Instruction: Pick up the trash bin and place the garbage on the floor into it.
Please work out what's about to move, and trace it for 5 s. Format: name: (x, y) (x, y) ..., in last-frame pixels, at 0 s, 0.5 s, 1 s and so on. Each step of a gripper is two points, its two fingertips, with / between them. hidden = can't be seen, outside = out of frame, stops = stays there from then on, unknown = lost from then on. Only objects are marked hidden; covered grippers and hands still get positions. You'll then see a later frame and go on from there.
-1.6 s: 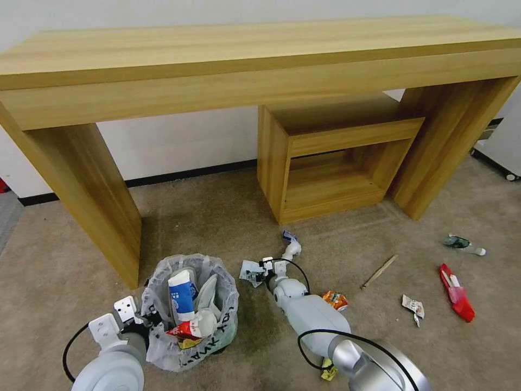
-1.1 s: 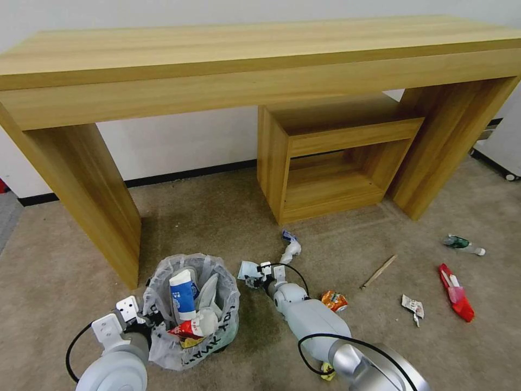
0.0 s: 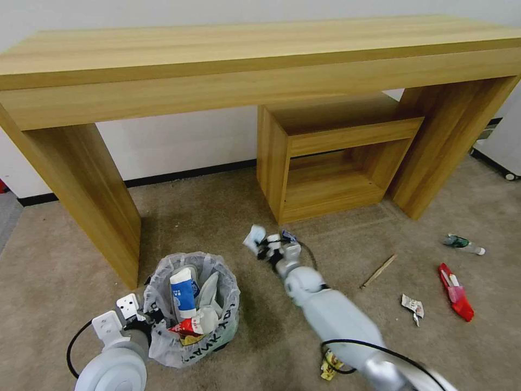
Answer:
trash bin with plastic liner: (192, 310) (194, 310) (196, 311) (195, 311) (195, 312) (195, 312) (194, 312) (195, 313) (202, 318) (207, 323) (209, 325)
light blue face mask: (255, 239) (248, 232) (238, 234) (217, 272) (207, 283) (200, 294) (206, 308) (212, 320) (218, 326) (224, 332) (225, 334)
robot's left gripper: (154, 305)/(154, 305) (156, 305)/(157, 305) (158, 306)/(159, 306) (157, 307)/(157, 306) (156, 308)/(157, 307) (159, 308)/(159, 308) (157, 308)/(157, 308) (156, 308)/(157, 307) (162, 309)/(162, 309) (169, 316)/(169, 316) (172, 317)/(172, 317)
robot's right gripper: (254, 243)/(254, 243) (273, 218)/(273, 218) (241, 237)/(240, 237) (222, 287)/(222, 287) (213, 293)/(212, 294) (212, 289)/(198, 299) (225, 256)/(198, 271) (317, 236)/(287, 234) (357, 285)/(323, 279) (380, 340)/(343, 332) (377, 359)/(342, 352)

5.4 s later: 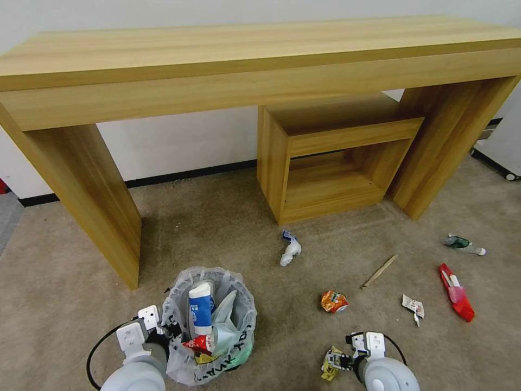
yellow snack wrapper: (333, 363) (332, 363) (323, 359) (321, 358) (323, 343) (295, 284) (251, 277) (236, 296) (238, 302) stops
robot's right gripper: (365, 359)/(332, 354) (350, 357)/(319, 353) (340, 360)/(313, 357) (333, 354)/(323, 353) (330, 339)/(330, 339) (295, 239)/(295, 239) (238, 278)/(238, 278) (229, 292)/(228, 292) (247, 266)/(233, 275) (250, 269)/(230, 282) (288, 216)/(266, 221)

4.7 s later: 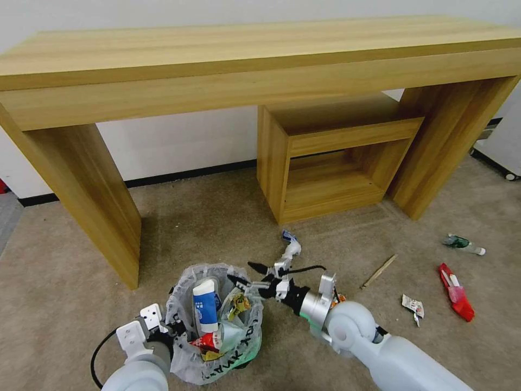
trash bin with plastic liner: (214, 323) (216, 317) (217, 311) (218, 311) (218, 311) (218, 312) (217, 313) (216, 314) (216, 316) (214, 315) (210, 313)
yellow snack wrapper: (239, 306) (241, 300) (243, 296) (243, 296) (243, 296) (242, 297) (241, 298) (239, 299) (240, 301) (239, 301) (235, 297)
white and blue plastic wrapper: (291, 248) (291, 248) (291, 248) (291, 248) (291, 248) (291, 257) (291, 262) (291, 265) (268, 264) (267, 264) (267, 273)
orange snack wrapper: (334, 301) (334, 301) (334, 301) (334, 301) (334, 301) (336, 314) (337, 321) (337, 325) (317, 316) (316, 318) (318, 329)
robot's left gripper: (176, 316)/(176, 316) (176, 311)/(176, 311) (179, 301)/(179, 301) (183, 300)/(183, 300) (180, 301)/(180, 301) (179, 303)/(180, 303) (177, 304)/(178, 304) stops
robot's right gripper: (250, 262)/(230, 274) (327, 210)/(301, 212) (392, 220)/(357, 217) (397, 230)/(361, 225) (385, 230)/(352, 224) (373, 235)/(341, 229) (371, 235)/(339, 231) (371, 232)/(339, 229) (373, 233)/(340, 231) (362, 237)/(330, 235) (362, 236)/(330, 235)

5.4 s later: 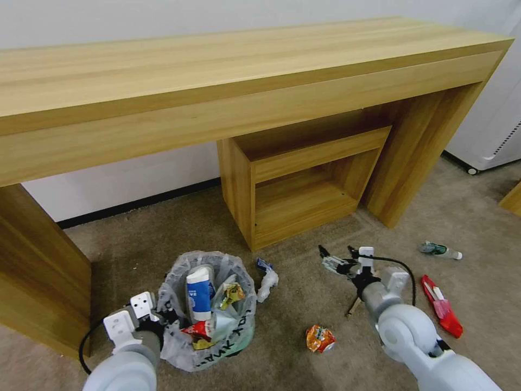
trash bin with plastic liner: (207, 311) (190, 310) (189, 313) (190, 314) (192, 315) (194, 316) (196, 318) (197, 319) (198, 317) stops
light blue face mask: (224, 321) (206, 319) (205, 322) (206, 323) (208, 325) (210, 326) (213, 327) (213, 328) (214, 327) (217, 325) (220, 328)
yellow snack wrapper: (232, 295) (215, 293) (215, 296) (215, 297) (216, 298) (219, 299) (220, 300) (221, 302) (222, 301) (225, 298) (226, 302)
white and blue plastic wrapper: (267, 279) (267, 279) (267, 279) (267, 279) (267, 279) (267, 279) (267, 280) (269, 279) (275, 256) (262, 222) (202, 268)
robot's left gripper: (165, 303)/(166, 302) (149, 302)/(149, 302) (150, 306)/(150, 306) (150, 308)/(151, 307) (152, 309)/(153, 309) (156, 310)/(156, 310) (158, 311)/(158, 311) (158, 312)/(158, 312) (159, 311)/(159, 311) stops
robot's right gripper: (345, 250)/(317, 248) (299, 260)/(274, 252) (278, 266)/(254, 258) (279, 280)/(255, 273) (279, 285)/(254, 278) (280, 289)/(256, 282) (278, 290)/(258, 284) (274, 289)/(267, 286) (288, 264)/(288, 264) (254, 229)/(254, 229) (203, 284)/(203, 284)

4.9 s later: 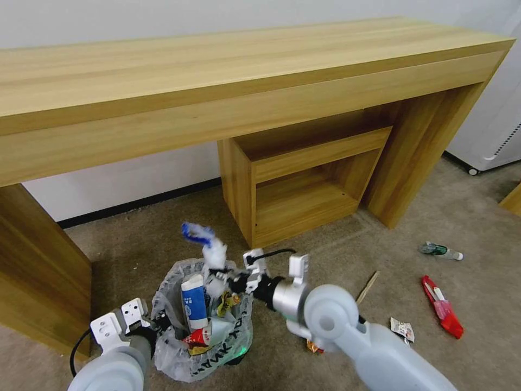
trash bin with plastic liner: (202, 319) (201, 319) (201, 320) (201, 320) (201, 320) (204, 318) (213, 318) (214, 317) (212, 318) (212, 322) (212, 323)
light blue face mask: (221, 328) (220, 328) (220, 329) (220, 329) (219, 328) (222, 327) (230, 329) (231, 327) (230, 327) (230, 331) (230, 332)
yellow snack wrapper: (228, 302) (226, 300) (225, 300) (226, 301) (227, 301) (230, 301) (238, 303) (240, 302) (239, 302) (239, 305) (239, 306)
white and blue plastic wrapper: (209, 256) (193, 289) (196, 294) (196, 299) (195, 306) (196, 308) (204, 307) (205, 305) (204, 306) (206, 312) (205, 312)
orange snack wrapper: (320, 339) hidden hidden hidden hidden (320, 339) (319, 338) (311, 336) (306, 334) stops
robot's left gripper: (163, 313)/(163, 313) (164, 313)/(164, 313) (162, 314)/(162, 314) (162, 315)/(162, 315) (160, 314)/(160, 314) (165, 310)/(165, 310) (174, 307)/(174, 307) (176, 309)/(176, 308) (170, 306)/(170, 306) (173, 312)/(174, 312) (173, 313)/(173, 313)
robot's right gripper: (209, 273)/(209, 273) (194, 307)/(194, 307) (204, 310)/(191, 316) (213, 308)/(183, 320) (222, 266)/(190, 272) (301, 250)/(270, 246) (351, 258)/(319, 250) (355, 286)/(322, 279) (347, 313)/(315, 308) (344, 328)/(313, 324) (328, 328)/(298, 324)

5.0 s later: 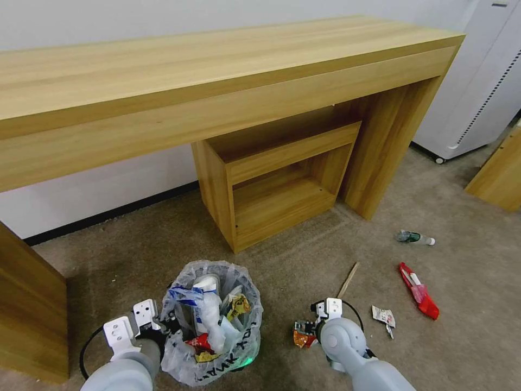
orange snack wrapper: (306, 334) (306, 334) (305, 333) (309, 313) (284, 302) (238, 299) (218, 309) (225, 309) (232, 309) (235, 313) (237, 318)
robot's left gripper: (173, 313)/(173, 313) (172, 313)/(172, 312) (172, 313)/(173, 313) (172, 312)/(172, 312) (171, 312)/(171, 312) (170, 311)/(171, 311) (168, 313)/(169, 313) (168, 315)/(169, 315) (169, 307)/(170, 307) (173, 301)/(173, 301) (173, 302)/(173, 302)
robot's right gripper: (328, 328)/(298, 324) (325, 334)/(295, 330) (323, 335)/(297, 331) (312, 331)/(301, 329) (305, 245)/(298, 245) (230, 262)/(224, 264) (220, 304)/(212, 308) (238, 292)/(214, 302) (299, 203)/(266, 211) (420, 189)/(367, 202) (466, 218)/(406, 220)

